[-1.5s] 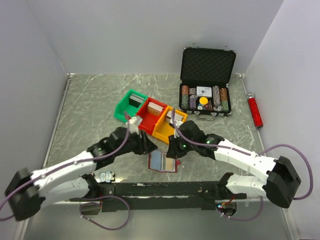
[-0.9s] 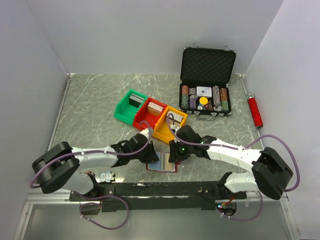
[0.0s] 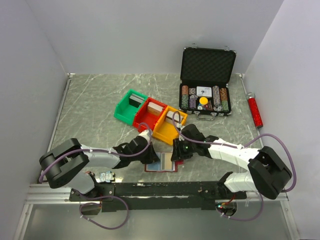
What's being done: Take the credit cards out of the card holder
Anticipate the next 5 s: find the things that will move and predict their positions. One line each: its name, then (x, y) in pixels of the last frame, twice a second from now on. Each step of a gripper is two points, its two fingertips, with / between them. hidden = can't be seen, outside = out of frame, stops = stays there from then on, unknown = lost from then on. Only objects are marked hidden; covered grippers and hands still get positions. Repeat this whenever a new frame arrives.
red card holder: (161, 162) (161, 162) (161, 162) (160, 162) (156, 162) (155, 163) (155, 163) (155, 163) (155, 163) (153, 163) (152, 163)
gold credit card: (167, 161) (167, 161) (166, 161) (165, 161) (161, 161) (161, 161) (161, 161) (161, 161) (160, 160) (157, 160) (153, 160)
robot's left gripper: (159, 160)/(159, 160) (159, 160)/(159, 160) (159, 160)/(159, 160) (158, 160)/(158, 160) (149, 160)/(155, 160) (148, 160)/(148, 160) (150, 160)/(150, 160) (150, 159)/(150, 159) (150, 159)/(150, 159) (143, 159)/(148, 159) (139, 158)/(144, 158)
robot's right gripper: (171, 160)/(176, 159) (173, 160)/(177, 159) (173, 161)/(177, 160) (169, 159)/(175, 158) (166, 156)/(172, 154) (159, 156)/(163, 155) (159, 159)/(165, 158) (160, 160)/(166, 159) (158, 160)/(163, 159) (153, 158)/(158, 157) (149, 157)/(155, 156)

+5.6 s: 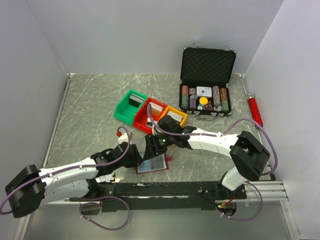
robot's left gripper: (138, 160)/(142, 160) (133, 159)/(138, 158) (131, 157)/(135, 156) (138, 159)/(139, 158) (139, 160)/(139, 160) (138, 160)/(138, 160) (137, 161)/(137, 161) stops
robot's right gripper: (144, 159)/(149, 157) (146, 162)/(152, 160) (146, 160)/(153, 156) (144, 159)/(150, 155) (144, 159)/(153, 155) (142, 161)/(152, 156) (143, 161)/(151, 155) (146, 159)/(151, 155) (153, 159)/(157, 157) (162, 162)/(168, 158) (144, 155)/(148, 153)

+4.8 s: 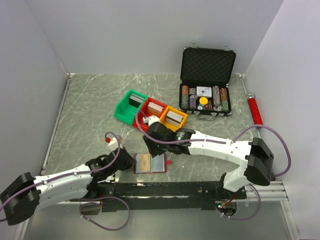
robot's left gripper: (135, 160)/(135, 160) (135, 158)/(135, 158) (139, 157)/(139, 157) (142, 158)/(142, 158) (140, 160)/(140, 160) (141, 160)/(141, 160) (140, 160)/(140, 160) stops
robot's right gripper: (150, 152)/(157, 148) (150, 164)/(153, 162) (148, 163)/(152, 161) (147, 160)/(151, 159) (148, 162)/(152, 160) (147, 161)/(152, 159) (146, 161)/(151, 159) (144, 162)/(149, 161) (145, 162)/(150, 161) stops

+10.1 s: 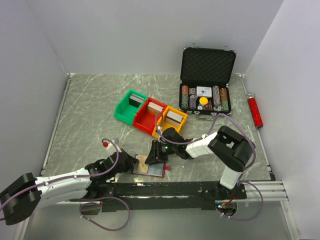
gold credit card: (143, 164) (143, 164) (143, 164) (143, 163) (146, 162) (148, 162) (152, 161) (154, 156) (152, 147) (152, 157) (152, 157)
robot's left gripper: (138, 160)/(138, 160) (138, 160)/(138, 160) (138, 160)/(138, 160) (138, 160)/(138, 160) (137, 161)/(137, 161) (137, 161)/(137, 161) (132, 162)/(134, 160) (129, 158)/(136, 154) (132, 143)/(140, 143) (147, 149)/(149, 155) (148, 152)/(148, 154)
robot's right gripper: (145, 163)/(148, 163) (146, 162)/(147, 162) (146, 162)/(147, 162) (147, 161)/(147, 161) (150, 160)/(150, 160) (152, 159)/(152, 159) (156, 159)/(156, 159) (158, 156)/(158, 156) (156, 145)/(156, 145) (155, 153)/(155, 153) (155, 154)/(155, 154)

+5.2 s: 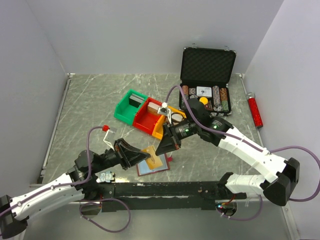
gold credit card: (153, 157) (151, 153) (150, 151) (149, 150) (149, 148) (150, 127) (151, 109) (153, 109) stops
robot's left gripper: (150, 154)/(150, 154) (149, 150)/(149, 150) (147, 147)/(147, 147) (146, 146)/(146, 146) (146, 145)/(146, 145) (136, 138)/(139, 143) (122, 131)/(130, 132) (123, 135)/(133, 136) (123, 136)/(134, 136) (118, 135)/(129, 135) (118, 136)/(129, 135)
robot's right gripper: (155, 154)/(155, 154) (155, 151)/(156, 149) (152, 146)/(153, 145) (152, 145)/(153, 144) (151, 146)/(151, 146) (156, 131)/(156, 131) (153, 100)/(153, 100) (154, 102)/(154, 102) (154, 104)/(154, 104) (152, 105)/(152, 105) (153, 111)/(153, 111)

